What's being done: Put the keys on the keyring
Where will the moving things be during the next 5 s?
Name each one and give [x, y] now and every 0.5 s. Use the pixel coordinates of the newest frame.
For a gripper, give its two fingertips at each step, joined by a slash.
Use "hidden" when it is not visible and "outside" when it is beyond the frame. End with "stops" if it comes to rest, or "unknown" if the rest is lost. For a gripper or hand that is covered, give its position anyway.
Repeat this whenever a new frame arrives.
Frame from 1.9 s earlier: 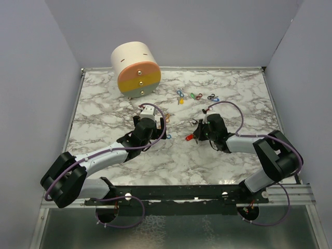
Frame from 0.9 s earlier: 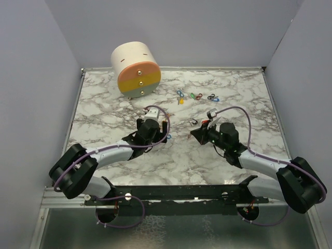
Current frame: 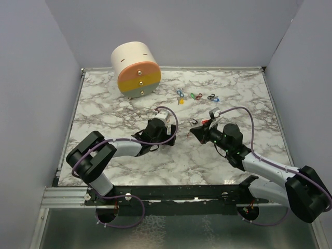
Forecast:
robot's left gripper: [161, 133]/[176, 137] [164, 133]/[178, 138] [166, 136]/[179, 141] [165, 137]/[177, 141] [163, 136]/[174, 139] [165, 136]/[172, 139] [166, 137]/[170, 138] stops

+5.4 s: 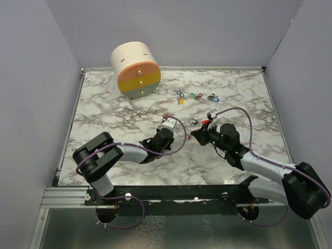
key with red label tag: [190, 136] [188, 138] [185, 140] [185, 141] [184, 141] [184, 141] stops
robot's left gripper: [169, 139]/[169, 139] [168, 138]/[169, 138] [176, 135]/[177, 135] [180, 135]/[180, 136] [181, 137]/[181, 137] [181, 137]/[181, 137] [181, 137]/[181, 137] [181, 137]/[181, 137] [181, 137]/[181, 137] [181, 135]/[181, 136] [181, 134]/[181, 134]
robot's right gripper: [191, 132]/[192, 132] [188, 136]/[188, 136] [184, 138]/[185, 138] [184, 138]/[184, 137] [184, 137]/[185, 137] [183, 138]/[184, 138] [183, 138]/[184, 138] [182, 138]/[183, 138] stops

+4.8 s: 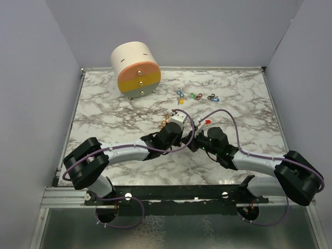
key with red label tag: [182, 143] [183, 144] [184, 143] [181, 130] [180, 112] [182, 107] stops
blue carabiner keyring: hidden hidden [181, 146] [179, 132] [177, 113] [179, 107] stops
robot's left gripper: [181, 134]/[181, 134] [180, 133]/[181, 133] [171, 127]/[182, 130] [151, 127]/[170, 129] [150, 127]/[168, 129] stops
robot's right gripper: [180, 140]/[181, 139] [180, 140]/[181, 139] [181, 139]/[181, 139] [184, 128]/[184, 127] [178, 106]/[179, 106] [181, 105]/[181, 105] [177, 107]/[184, 105] [185, 107]/[193, 106] [205, 113]/[215, 115] [212, 120]/[221, 122] [208, 117]/[216, 119]

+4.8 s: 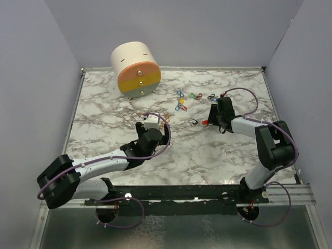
robot's right gripper: [209, 119]/[218, 121] [209, 117]/[214, 118] [211, 119]/[213, 119] [213, 127]/[215, 127] [211, 126]/[214, 126] [210, 127]/[214, 128] stops

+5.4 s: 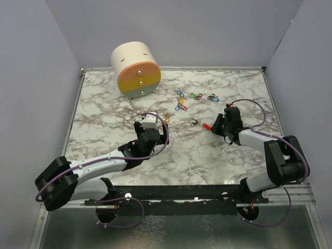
key with solid red tag: [208, 128] [208, 128] [208, 128] [211, 126] [214, 124] [214, 123] [214, 123] [213, 123] [214, 123] [213, 124] [206, 125]
robot's left gripper: [149, 129]/[167, 131] [149, 129]/[167, 131] [149, 129]/[167, 131] [149, 130]/[167, 132] [147, 127]/[165, 128] [151, 125]/[167, 127] [154, 124]/[168, 126] [156, 123]/[166, 125] [160, 123]/[164, 124] [162, 123]/[163, 123] [158, 124]/[158, 124]
robot's right gripper: [212, 129]/[215, 130] [212, 129]/[214, 129] [213, 129]/[213, 129] [217, 121]/[217, 121] [217, 120]/[217, 120] [216, 119]/[217, 119] [216, 119]/[217, 119] [217, 120]/[217, 120] [217, 120]/[217, 120] [217, 120]/[217, 120] [214, 120]/[214, 120]

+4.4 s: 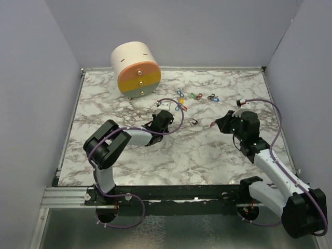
key with solid red tag: [214, 123] [207, 125] [198, 127] [185, 135] [186, 134] [186, 133] [186, 132] [187, 131] [187, 130] [188, 129] [189, 128]
orange carabiner keyring: hidden hidden hidden [174, 125] [178, 127] [182, 129] [184, 130] [184, 130] [184, 129] [184, 128] hidden
robot's left gripper: [162, 123]/[163, 123] [158, 125]/[158, 125] [163, 122]/[163, 122] [173, 126]/[174, 126] [180, 128]/[181, 128] [183, 129]/[183, 129] stops
robot's right gripper: [217, 120]/[217, 120] [214, 120]/[215, 120] [200, 124]/[201, 123] [186, 132]/[187, 131] [186, 131]/[186, 130] [186, 130]/[186, 130] [187, 130]/[187, 129] [187, 129]/[188, 129] [188, 128]/[189, 128] [190, 126]/[191, 126] [191, 126]/[192, 126]

